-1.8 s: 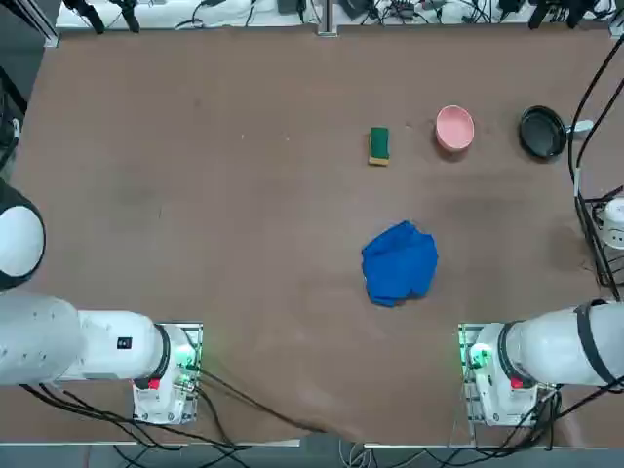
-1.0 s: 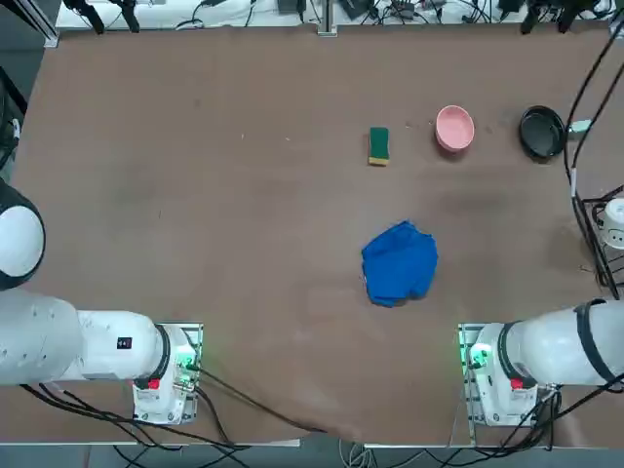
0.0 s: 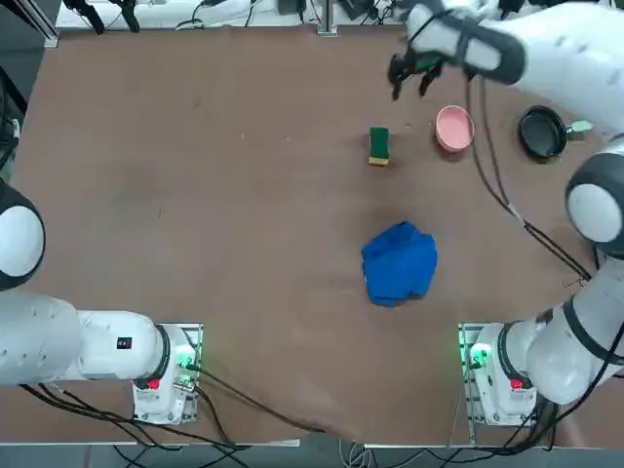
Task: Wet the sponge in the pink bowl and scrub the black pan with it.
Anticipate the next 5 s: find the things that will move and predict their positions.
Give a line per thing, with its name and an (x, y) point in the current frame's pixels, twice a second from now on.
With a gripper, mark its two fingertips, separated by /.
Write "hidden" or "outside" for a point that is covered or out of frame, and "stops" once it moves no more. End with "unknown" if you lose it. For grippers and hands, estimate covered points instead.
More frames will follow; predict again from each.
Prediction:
green and yellow sponge: (378, 146) (378, 146) (378, 146) (378, 146) (378, 146) (378, 146) (381, 143) (401, 126) (438, 110) (458, 116) (457, 130)
right gripper: (395, 99)/(422, 96) (370, 128)/(395, 127) (366, 140)/(390, 139) (366, 144)/(391, 143) (367, 147)/(390, 147) (369, 148)/(387, 148) (375, 144)/(388, 144) (394, 128)/(408, 127) (432, 115)/(444, 110) (451, 121)/(464, 115) (451, 135)/(463, 129)

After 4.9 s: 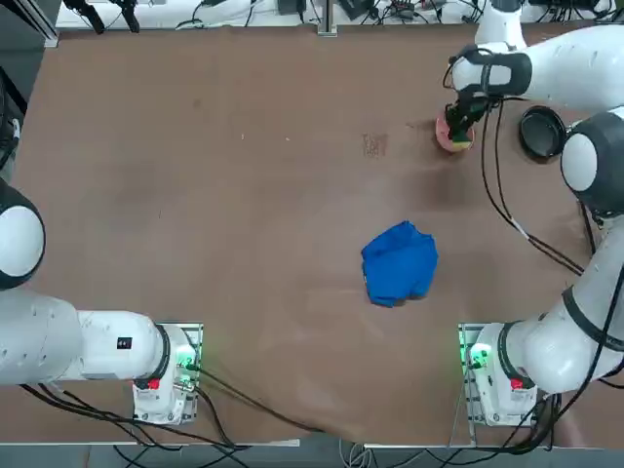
green and yellow sponge: (457, 130) (457, 131) (457, 133) (456, 135) (456, 133) (456, 128) (464, 114) (490, 105) (524, 103) (536, 115) (543, 123)
right gripper: (451, 135)/(463, 129) (451, 136)/(463, 130) (450, 137)/(462, 132) (449, 138)/(462, 133) (449, 138)/(462, 132) (450, 133)/(462, 127) (457, 119)/(470, 113) (482, 110)/(495, 104) (516, 108)/(528, 101) (528, 120)/(539, 112) (537, 128)/(547, 120)

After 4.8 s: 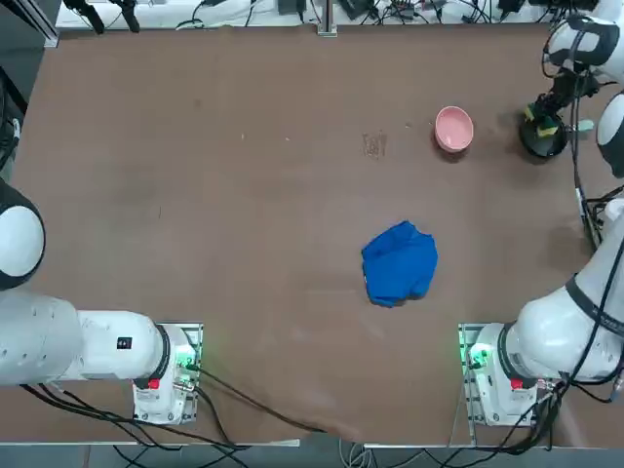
green and yellow sponge: (541, 121) (545, 125) (550, 129) (549, 131) (539, 129) (535, 134) (546, 141) (558, 137) (551, 127) (539, 122) (544, 129)
right gripper: (534, 126)/(545, 118) (539, 130)/(549, 122) (544, 134)/(554, 126) (543, 136)/(553, 128) (532, 133)/(543, 126) (528, 137)/(540, 131) (540, 146)/(551, 138) (552, 143)/(562, 135) (545, 133)/(556, 124) (533, 127)/(544, 119) (538, 135)/(548, 126)

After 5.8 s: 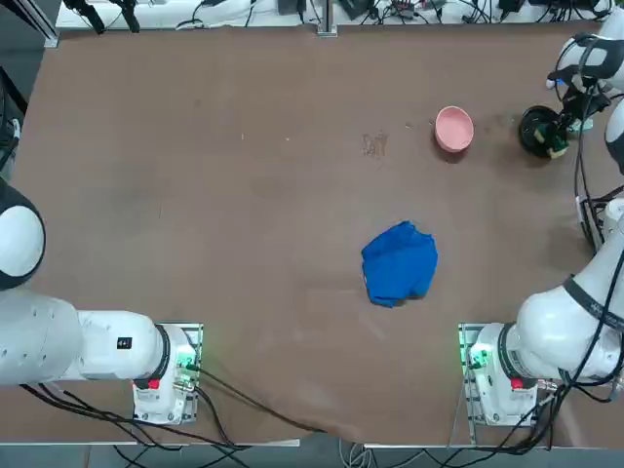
green and yellow sponge: (551, 140) (546, 134) (542, 128) (538, 129) (536, 137) (552, 143) (555, 137) (554, 129) (550, 120) (547, 106) (541, 88)
right gripper: (545, 146)/(555, 137) (540, 140)/(551, 131) (536, 133)/(546, 125) (532, 134)/(543, 126) (530, 141)/(541, 134) (548, 149)/(557, 140) (551, 143)/(559, 135) (549, 135)/(557, 127) (545, 125)/(554, 117) (541, 112)/(551, 103) (534, 95)/(544, 86)

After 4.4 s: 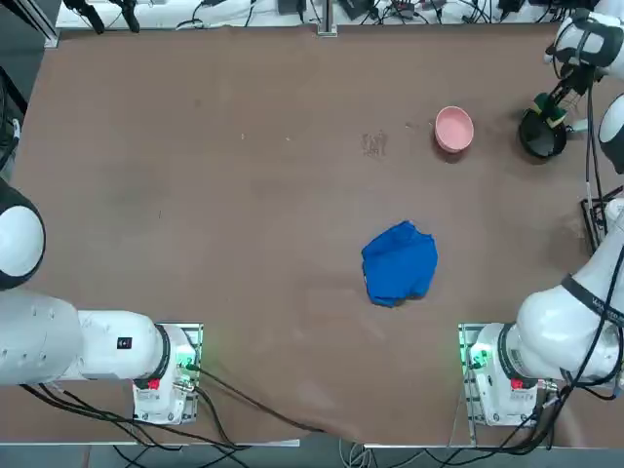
green and yellow sponge: (549, 110) (542, 92) (536, 75) (510, 60) (466, 71) (416, 91) (390, 130) (378, 141) (376, 147) stops
right gripper: (543, 116)/(553, 107) (536, 100)/(546, 90) (528, 83)/(539, 73) (501, 70)/(513, 60) (457, 80)/(470, 71) (409, 97)/(422, 91) (383, 133)/(396, 131) (371, 143)/(384, 142) (370, 149)/(382, 148) (368, 151)/(384, 149) (365, 153)/(388, 150)

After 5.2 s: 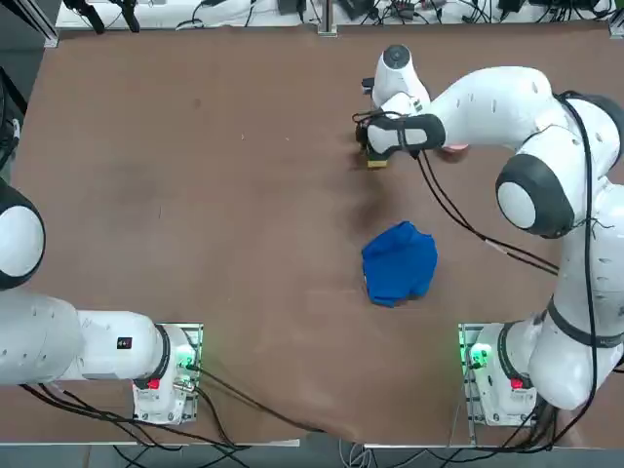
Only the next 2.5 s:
right gripper: (363, 149)/(388, 147) (373, 114)/(398, 114) (412, 72)/(439, 69) (461, 47)/(490, 42) (508, 33)/(542, 29) (544, 30)/(582, 29)

